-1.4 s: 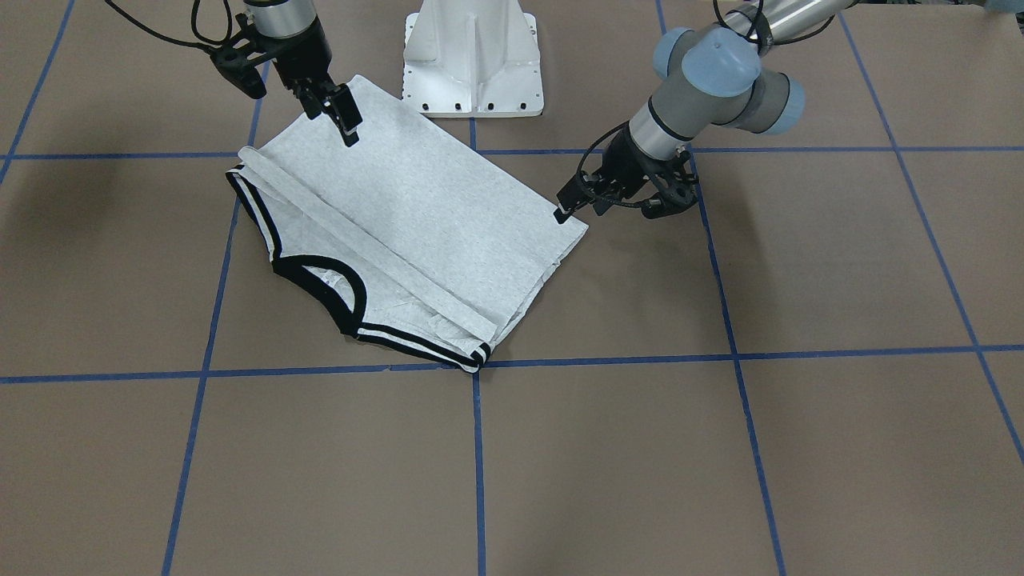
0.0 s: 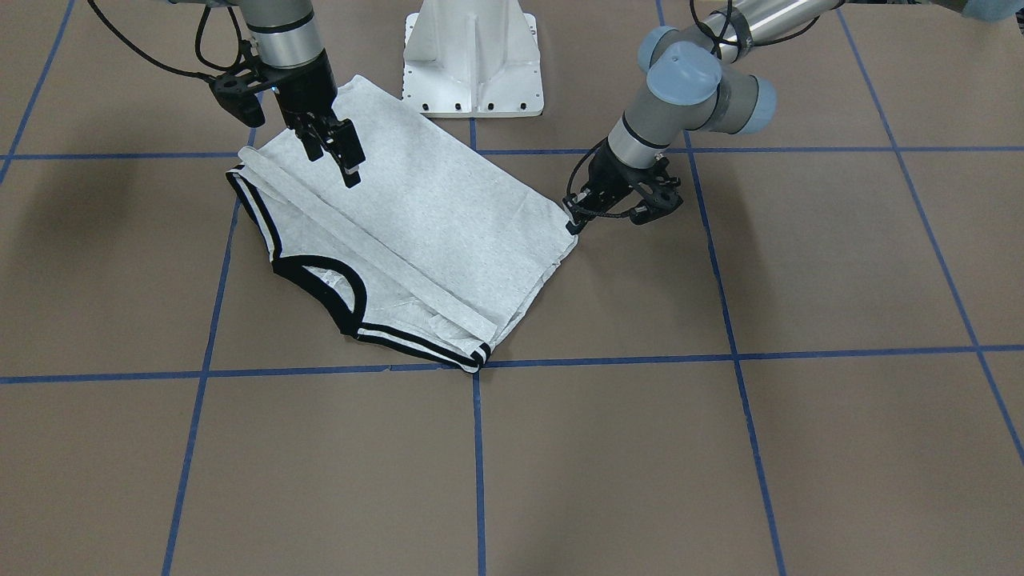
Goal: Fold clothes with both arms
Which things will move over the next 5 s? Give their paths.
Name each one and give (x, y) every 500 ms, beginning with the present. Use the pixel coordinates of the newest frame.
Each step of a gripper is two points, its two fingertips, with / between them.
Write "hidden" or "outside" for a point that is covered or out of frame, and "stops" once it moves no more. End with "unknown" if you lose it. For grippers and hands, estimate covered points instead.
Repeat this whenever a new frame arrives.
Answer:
grey T-shirt with black trim: (406, 227) (424, 248) (438, 274) (450, 303) (462, 332) stops
robot's left gripper: (571, 233)/(570, 233) (587, 253)/(586, 253) (603, 356)/(602, 356) (578, 455)/(576, 456) (576, 460)/(548, 465) (609, 402)/(577, 404) (618, 393)/(587, 394) (618, 391)/(587, 392) (618, 389)/(588, 389) stops
robot's right gripper: (353, 186)/(319, 162) (352, 190)/(318, 165) (353, 193)/(318, 168) (359, 194)/(325, 169) (380, 200)/(341, 178) (414, 183)/(363, 175) (427, 179)/(375, 179) (420, 183)/(370, 188) (391, 199)/(340, 205) (351, 205)/(297, 211) (377, 229)/(320, 234)

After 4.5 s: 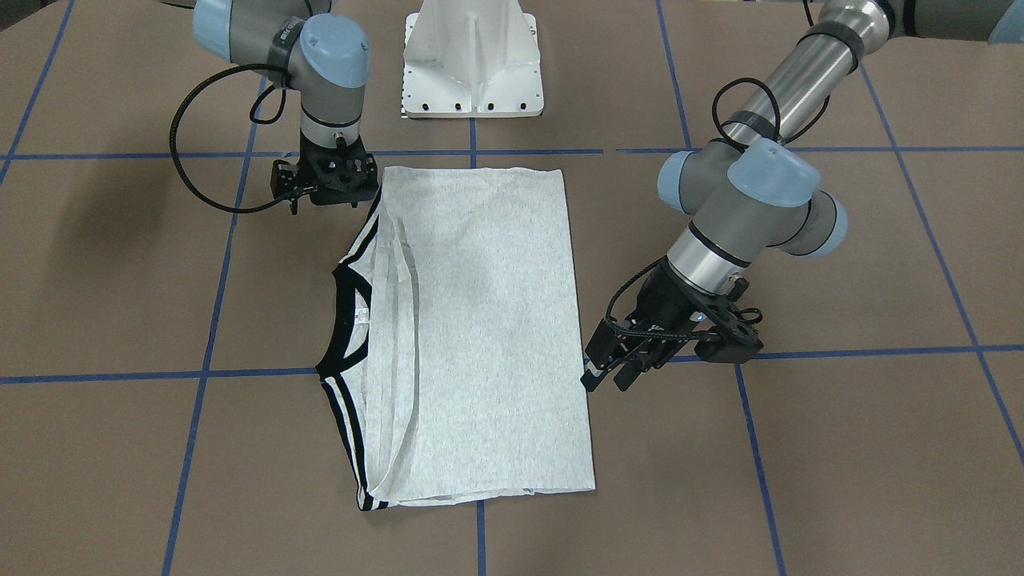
robot's left gripper: (618, 388)/(587, 388) (620, 384)/(590, 384) (628, 368)/(598, 367) (625, 362)/(594, 360) stops
robot's right gripper: (351, 205)/(297, 212) (372, 225)/(315, 230) (412, 272)/(357, 278) (405, 301)/(349, 308) (365, 308)/(306, 316) (364, 282)/(303, 285) (417, 228)/(366, 208) (430, 210)/(397, 182) (422, 201)/(394, 172) (414, 199)/(388, 170) (413, 195)/(388, 169)

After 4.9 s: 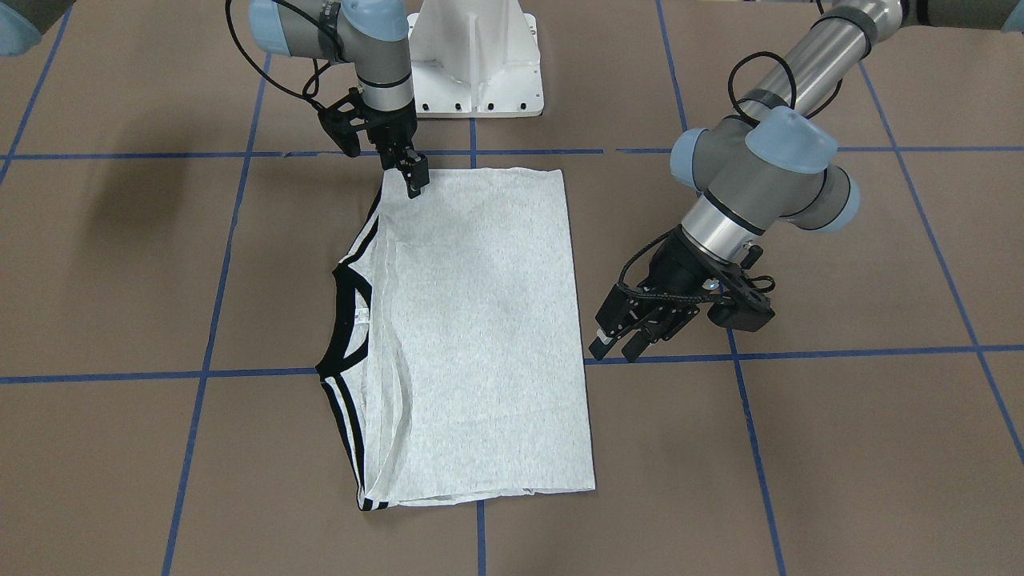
robot's left gripper: (625, 359)/(595, 357) (625, 359)/(594, 357) (624, 358)/(593, 356) (616, 340)/(587, 338) (590, 237)/(567, 240) (556, 163)/(535, 172) (561, 159)/(541, 169) (557, 158)/(538, 168) (555, 159)/(538, 168) (548, 165)/(544, 167) (544, 163)/(543, 163)
robot's right gripper: (414, 196)/(389, 170) (410, 194)/(388, 170) (404, 183)/(401, 180) (405, 174)/(403, 171) (399, 171)/(396, 168) stops

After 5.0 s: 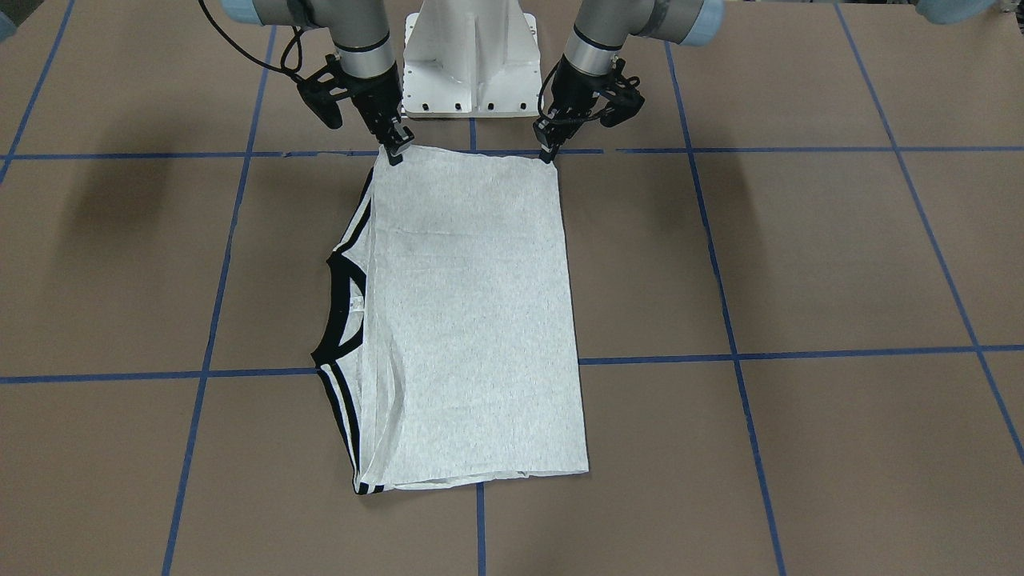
grey T-shirt with black trim: (456, 320) (449, 280) (445, 259) (442, 252) (442, 274) (443, 299) (445, 309) stops
robot's left gripper: (544, 162)/(543, 162) (533, 124)/(532, 124) (520, 78)/(519, 78) (530, 99)/(530, 99) (538, 154)/(537, 154) (543, 202)/(542, 203) (553, 256)/(553, 256) (589, 350)/(577, 355) (619, 379)/(588, 389) (620, 366)/(585, 370) (723, 329)/(683, 319)
robot's right gripper: (396, 163)/(393, 160) (394, 130)/(392, 127) (376, 96)/(373, 93) (365, 131)/(363, 128) (363, 191)/(360, 188) (359, 238)/(356, 235) (366, 272)/(362, 269) (383, 368)/(360, 350) (354, 423)/(305, 389) (280, 420)/(227, 391) (103, 392)/(42, 376)

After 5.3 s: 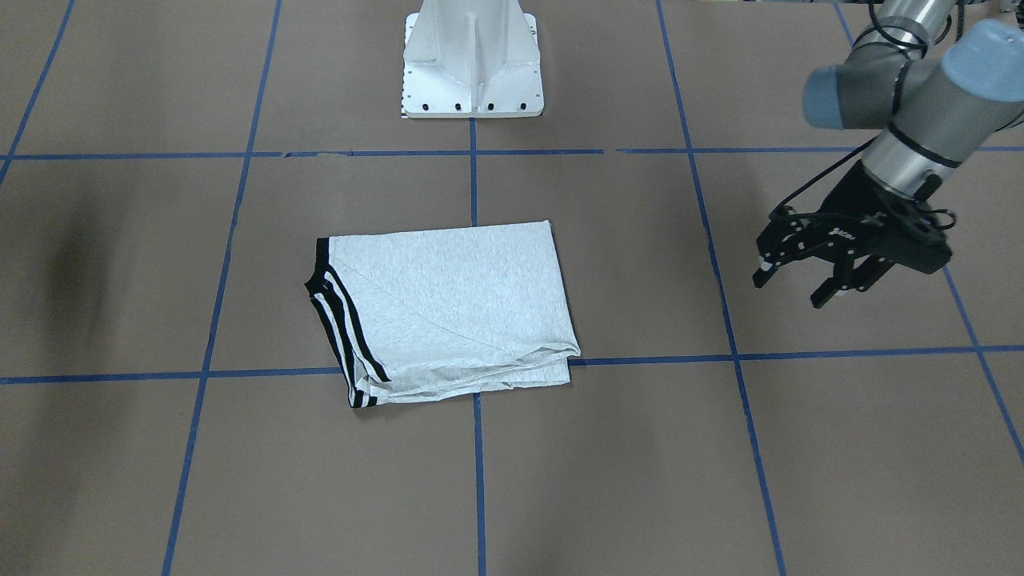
robot's left gripper: (808, 305)/(757, 287) (991, 276)/(919, 254) outside/(1000, 243) outside outside outside stops

